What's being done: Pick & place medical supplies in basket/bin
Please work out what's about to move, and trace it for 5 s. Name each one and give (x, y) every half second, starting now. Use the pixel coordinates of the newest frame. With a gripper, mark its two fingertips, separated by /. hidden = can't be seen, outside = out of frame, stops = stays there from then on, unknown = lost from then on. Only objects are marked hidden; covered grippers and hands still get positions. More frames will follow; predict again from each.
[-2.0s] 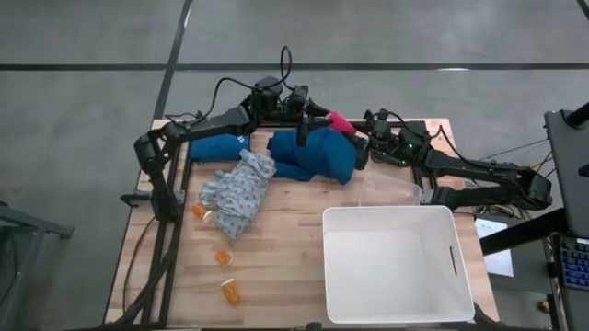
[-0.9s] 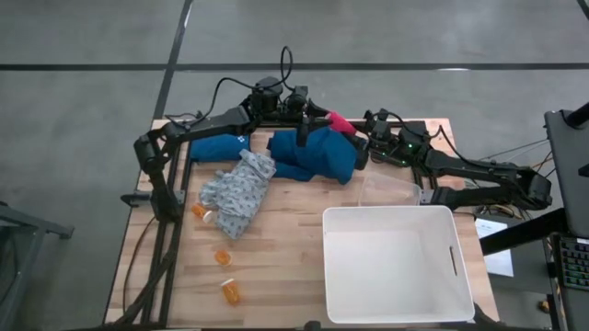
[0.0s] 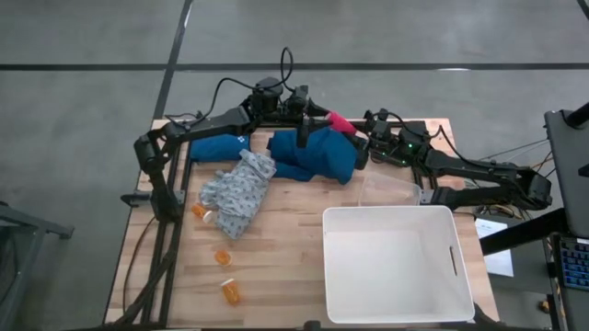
pink bandage roll: (341, 123) (341, 122) (341, 121) (359, 113) (380, 111) (391, 117) (387, 122) (383, 128) (387, 143) (388, 154) (392, 146)
robot's right gripper: (343, 130)/(347, 123) (343, 130)/(347, 122) (343, 129)/(347, 122) (357, 120)/(362, 115) (383, 119)/(389, 115) (394, 125)/(401, 124) (392, 130)/(399, 130) (384, 135)/(391, 135) (388, 147)/(394, 147) (387, 159)/(393, 158) (392, 148)/(399, 147)

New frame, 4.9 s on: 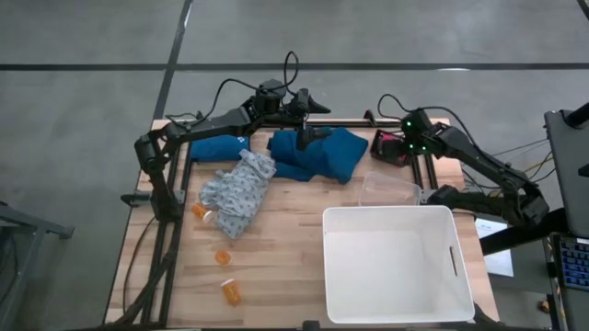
robot's right gripper: (392, 150)/(399, 149) (394, 153)/(401, 152) (392, 150)/(398, 149) (392, 150)/(398, 149) (389, 149)/(398, 148) (386, 148)/(400, 146) (390, 135)/(401, 133) (392, 127)/(400, 122) (382, 142)/(384, 132) (379, 149)/(381, 138) (375, 147)/(378, 136)

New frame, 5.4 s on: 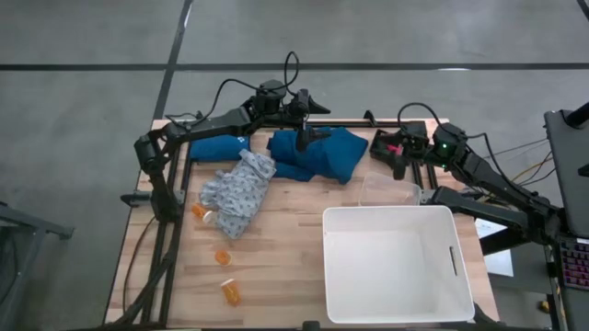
robot's left gripper: (330, 113)/(331, 134) (330, 113)/(331, 134) (330, 114)/(331, 134) (327, 123)/(333, 129) (308, 132)/(311, 146) (267, 140)/(271, 158) (233, 160)/(239, 175) (220, 173)/(227, 186) (220, 171)/(229, 184) (216, 175)/(227, 185) (205, 184)/(215, 196)

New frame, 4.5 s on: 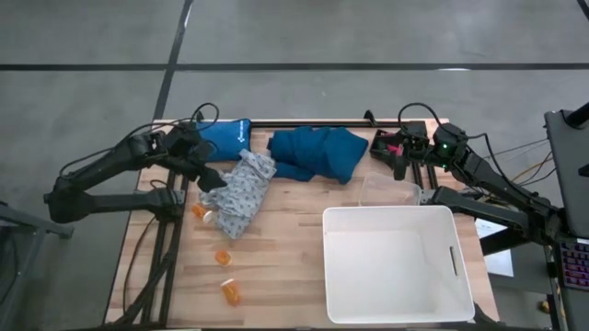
robot's left gripper: (216, 175)/(227, 185) (205, 184)/(215, 196) (200, 192)/(204, 212) (204, 200)/(209, 220) (205, 203)/(209, 223) (204, 206)/(212, 223) (204, 213)/(222, 216) (206, 213)/(224, 204) (191, 215)/(206, 204) (198, 217)/(211, 207) (204, 218)/(215, 209)

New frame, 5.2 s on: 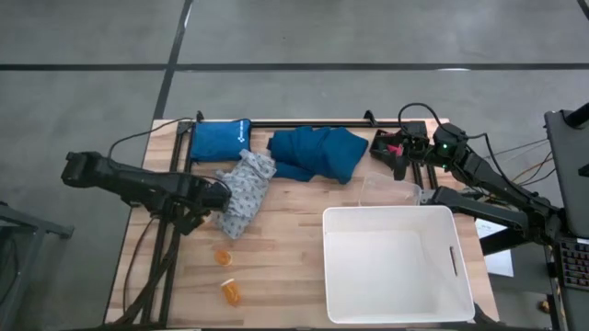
orange pill bottle with white cap: (202, 212) (201, 213) hidden hidden (198, 218) (198, 219) (198, 219) hidden hidden (202, 218) (214, 221)
robot's left gripper: (205, 219)/(215, 210) (199, 219)/(208, 209) (200, 220)/(210, 211) (197, 216)/(207, 207) (191, 210)/(201, 202) (197, 205)/(207, 198) (219, 211)/(229, 204) (203, 223)/(212, 214) (189, 214)/(195, 203) (186, 213)/(192, 202) (206, 214)/(213, 204)

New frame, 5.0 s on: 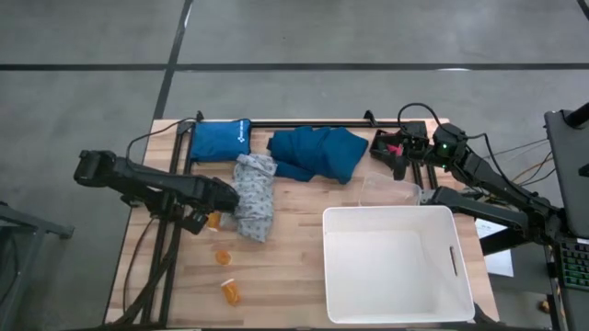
orange pill bottle with white cap: (214, 221) (205, 224) (201, 226) (197, 228) (196, 229) (198, 228) hidden hidden hidden (287, 133) (297, 130)
robot's left gripper: (206, 214)/(213, 204) (200, 204)/(211, 197) (195, 213)/(213, 204) (191, 226)/(208, 218) (190, 231)/(206, 225) (194, 231)/(207, 226) (206, 232)/(216, 227) (231, 206)/(241, 201) (257, 152)/(266, 154) (291, 130)/(296, 138) (301, 126)/(305, 136)

